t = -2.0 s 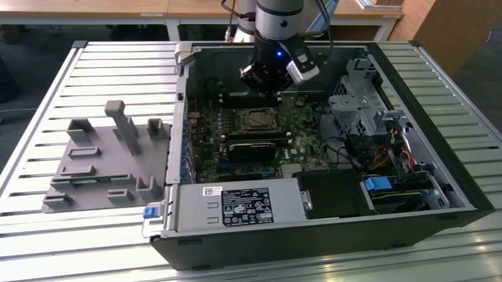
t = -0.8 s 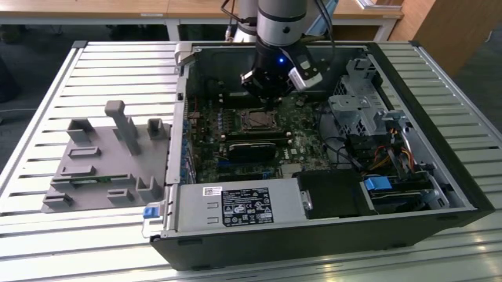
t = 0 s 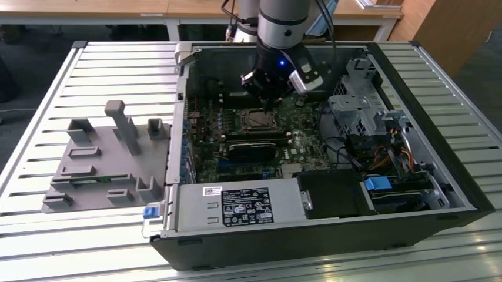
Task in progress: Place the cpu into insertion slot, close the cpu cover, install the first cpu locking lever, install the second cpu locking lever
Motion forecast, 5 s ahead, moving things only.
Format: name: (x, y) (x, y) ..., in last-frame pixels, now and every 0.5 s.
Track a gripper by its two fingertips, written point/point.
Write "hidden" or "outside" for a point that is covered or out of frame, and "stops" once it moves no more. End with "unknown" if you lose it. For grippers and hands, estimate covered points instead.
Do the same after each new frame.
second metal CPU locking lever: (268, 121) (268, 121) (268, 121) (268, 121) (267, 121) (266, 122) (265, 123) (264, 124) (262, 125) stops
gripper: (267, 111)/(267, 111) (268, 113)/(267, 113) (268, 115)/(268, 115) (269, 119)/(268, 119) (269, 121)/(269, 121) (269, 123)/(268, 123) (262, 124)/(261, 124) (259, 124)/(259, 124) (255, 126)/(254, 126) stops

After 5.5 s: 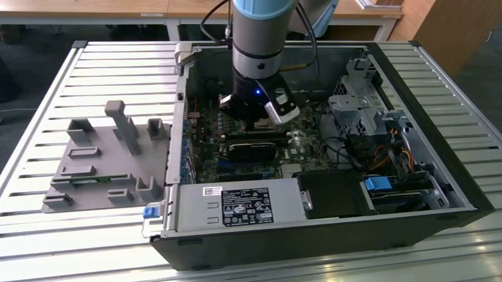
gripper: (250, 130)/(249, 130) (247, 131)/(247, 131) (247, 133)/(247, 133) (246, 134)/(246, 134) (243, 134)/(243, 134) (242, 135)/(242, 135) (242, 133)/(242, 133) (240, 133)/(240, 133) (240, 133)/(240, 133) (240, 132)/(240, 132) (240, 128)/(240, 128)

